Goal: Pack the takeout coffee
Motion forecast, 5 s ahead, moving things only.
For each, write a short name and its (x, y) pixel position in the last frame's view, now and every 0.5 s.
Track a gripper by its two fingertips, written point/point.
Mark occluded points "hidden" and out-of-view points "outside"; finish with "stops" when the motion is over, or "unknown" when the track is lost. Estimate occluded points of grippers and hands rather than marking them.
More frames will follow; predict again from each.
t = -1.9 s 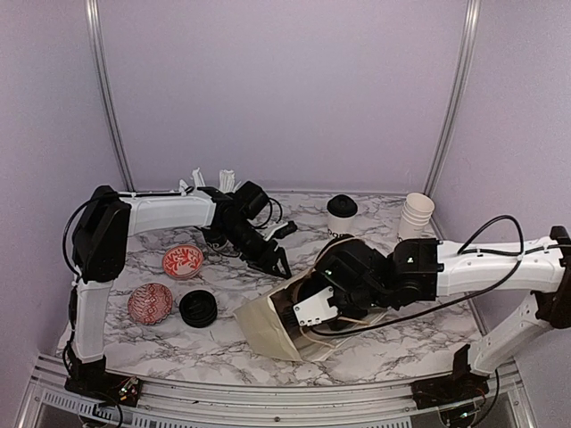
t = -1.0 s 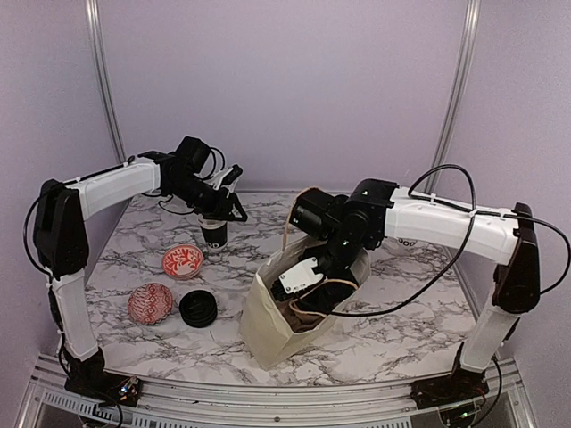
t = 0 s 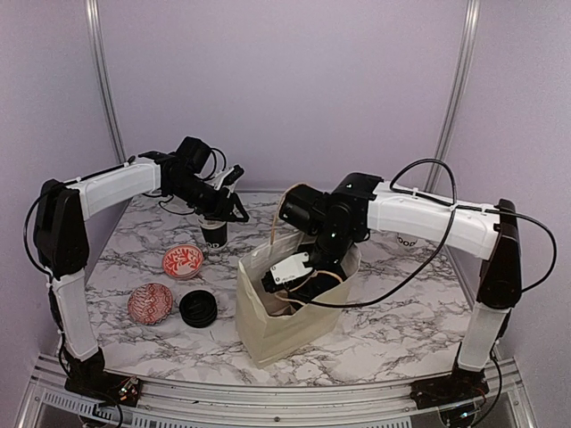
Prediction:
cream paper bag: (294, 298) (296, 296) (298, 295) (299, 294) (300, 294) (303, 294) (307, 292) (304, 282) (299, 280) (297, 299) (296, 323)
white coffee cup with black lid: (309, 298) (310, 298) (311, 298) (311, 298) (311, 298) (313, 298) hidden hidden (320, 291) (320, 304) (319, 321)
robot's left gripper: (234, 220)/(246, 220) (235, 220)/(247, 220) (235, 198)/(245, 201) (264, 188)/(267, 199) (277, 208)/(277, 216) (281, 216)/(281, 216) (288, 212)/(288, 212) (288, 203)/(288, 204) (290, 205)/(290, 205) (287, 249)/(287, 250) (286, 280)/(286, 282)
robot's right gripper: (316, 309)/(305, 284) (315, 308)/(307, 281) (317, 310)/(306, 278) (318, 312)/(306, 280) (317, 312)/(306, 280) (322, 313)/(309, 283) (326, 313)/(308, 280) (302, 232)/(291, 188) (338, 175)/(346, 146) (344, 204)/(355, 181) (346, 212)/(356, 189)

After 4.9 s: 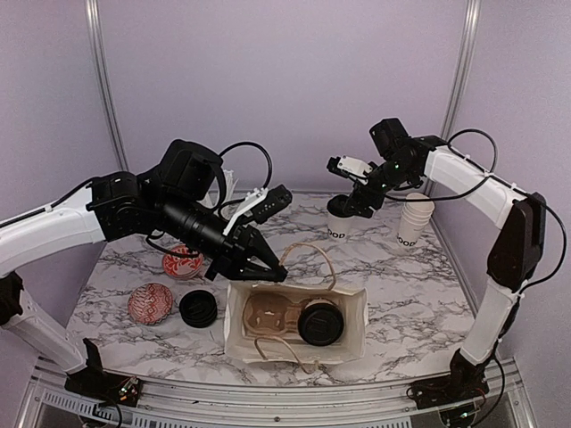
cream paper bag: (296, 321) (294, 335) (294, 338) (298, 299) (296, 273) (293, 274) (291, 275) (293, 276) (294, 278) (297, 283) (297, 289)
white coffee cup with black lid: (319, 320) (319, 330) (320, 332) (320, 309) (315, 290) (312, 290) (309, 287) (307, 279) (305, 272) (308, 271) (310, 274)
brown cardboard cup carrier: (291, 316) (290, 323) (290, 325) (291, 315) hidden hidden (279, 290) (281, 285) (283, 280) (286, 280) (287, 281)
robot's left gripper: (285, 276)/(285, 278) (289, 295)/(288, 297) (285, 308)/(285, 310) (297, 255)/(297, 255) (292, 195)/(292, 195) (281, 209)/(281, 209) (272, 206)/(272, 206) (275, 189)/(275, 189) (279, 215)/(279, 215) (286, 233)/(287, 234) (293, 241)/(293, 241)
robot's right gripper: (346, 212)/(356, 189) (346, 213)/(356, 190) (345, 221)/(355, 199) (355, 176)/(361, 152) (343, 152)/(344, 125) (324, 225)/(315, 193) (322, 264)/(313, 240) (320, 258)/(315, 241) (331, 274)/(325, 258) (330, 296)/(321, 275) (327, 300)/(314, 269)

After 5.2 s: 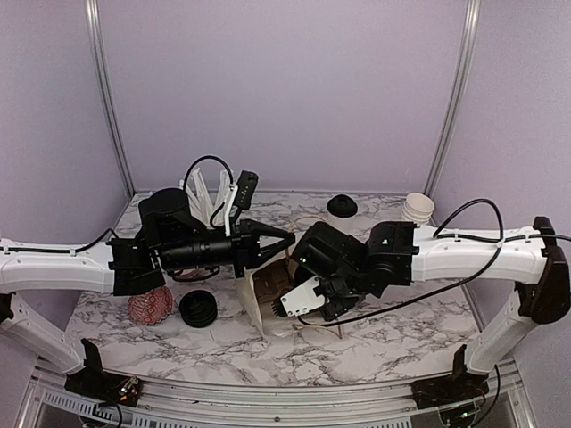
cream paper bag: (296, 291) (293, 276) (288, 271) (291, 282) (292, 286) (293, 283) (292, 278) (290, 273) (289, 272) (296, 273) (305, 274)
white coffee cup with black lid: (309, 275) hidden hidden hidden hidden hidden (301, 275) (298, 270) (297, 271) (301, 274) (306, 277)
brown cardboard cup carrier: (287, 280) (282, 267) (280, 261) (285, 274) (285, 278) (285, 275) (285, 273) hidden hidden hidden hidden
robot's left gripper: (294, 239)/(294, 239) (287, 226)/(287, 226) (290, 219)/(290, 219) (294, 215)/(294, 215) (279, 230)/(288, 236) (244, 202)/(261, 205) (263, 240)/(279, 242) (269, 244)/(282, 245) (269, 243)/(282, 244) (251, 194)/(266, 200) (254, 215)/(266, 231)
robot's right gripper: (322, 302)/(308, 269) (318, 297)/(305, 258) (316, 287)/(305, 255) (321, 295)/(308, 261) (317, 297)/(302, 259) (319, 290)/(307, 252) (315, 290)/(305, 252) (311, 286)/(303, 249) (305, 273)/(301, 251) (310, 275)/(307, 260) (310, 271)/(308, 263)

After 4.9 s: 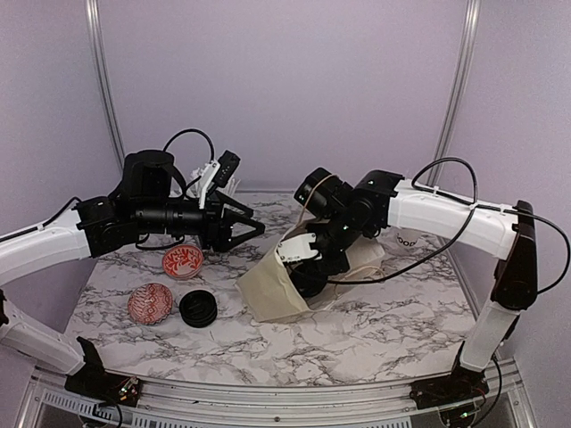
cream paper bag: (305, 274) (305, 274) (302, 272) (302, 272) (303, 272) (302, 273) (291, 261) (279, 249) stops
white coffee cup with black lid: (306, 277) (306, 277) (306, 278) (308, 277) (310, 274) (296, 262) (297, 237) (338, 198) (365, 210) (365, 256) (371, 264)
robot's left gripper: (252, 214)/(263, 229) (284, 220)/(297, 236) (296, 215)/(303, 221) (296, 217)/(297, 218) (280, 205)/(281, 205) (279, 201)/(280, 202) (267, 191)/(269, 192) (255, 183)/(258, 184) (236, 162)/(258, 169) (217, 143)/(239, 152) (241, 180)/(258, 193)
robot's right gripper: (310, 272)/(308, 263) (310, 272)/(308, 264) (309, 277)/(307, 269) (309, 281)/(307, 273) (316, 292)/(313, 284) (306, 268)/(302, 260) (316, 236)/(313, 226) (367, 182)/(366, 171) (383, 209)/(384, 204) (373, 250)/(374, 247) (384, 251)/(386, 251)

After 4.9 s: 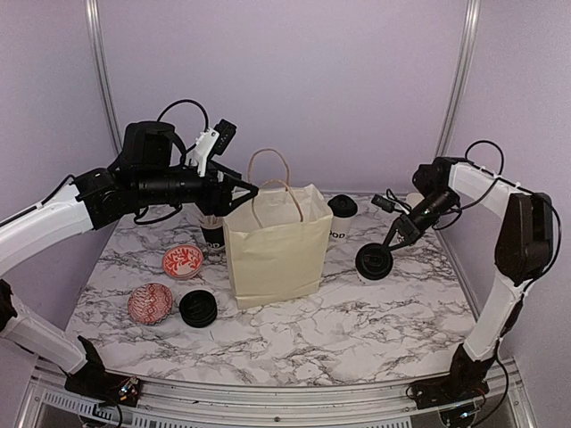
cream paper bag: (276, 246) (277, 246) (274, 248) (272, 289) (280, 294) stops
white coffee cup with black lid: (372, 263) (362, 268) (336, 274) (327, 269) hidden hidden (353, 175) (346, 189) (347, 187) (349, 196) (379, 248)
robot's left gripper: (240, 178)/(257, 191) (262, 193)/(277, 208) (292, 177)/(292, 177) (292, 213)/(300, 225) (283, 201)/(294, 229) (250, 155)/(273, 182) (285, 130)/(315, 157) (311, 143)/(337, 167) (318, 165)/(340, 190) (318, 166)/(336, 187) (247, 130)/(270, 146)
robot's right gripper: (383, 250)/(384, 250) (381, 250)/(385, 251) (385, 223)/(389, 219) (367, 250)/(371, 231) (335, 266)/(338, 240) (330, 264)/(332, 247) (357, 197)/(358, 173) (354, 215)/(347, 188) (352, 213)/(345, 185) (351, 214)/(344, 184) (351, 208)/(347, 171)

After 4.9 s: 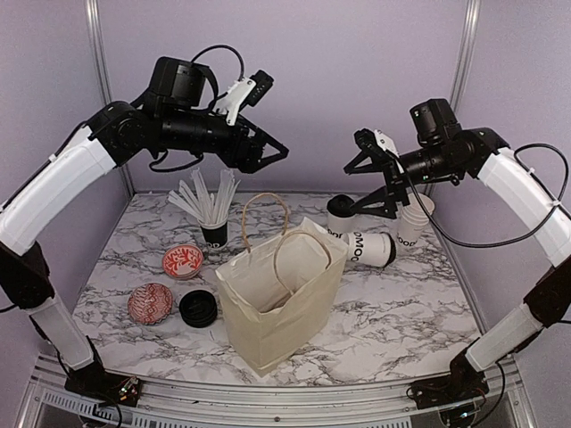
white coffee cup with black lid: (369, 249) (440, 243) (446, 236) (447, 236) (445, 234) (444, 234) (442, 232) (438, 228) (439, 226) (446, 221) (430, 227)
robot's left gripper: (264, 137)/(286, 154) (237, 150)/(260, 167) (236, 164)/(256, 184) (231, 197)/(244, 223) (233, 211)/(244, 239) (233, 215)/(244, 244) (238, 220)/(250, 248) (243, 226)/(255, 253) (249, 232)/(261, 259) (250, 232)/(261, 259) (261, 210)/(272, 240)
robot's right gripper: (351, 209)/(346, 172) (363, 218)/(369, 193) (380, 236)/(389, 210) (435, 252)/(451, 228) (447, 257)/(461, 232) (448, 249)/(458, 222) (446, 251)/(454, 223) (443, 249)/(451, 223) (446, 245)/(453, 224) (451, 239)/(460, 220) (431, 242)/(442, 223)

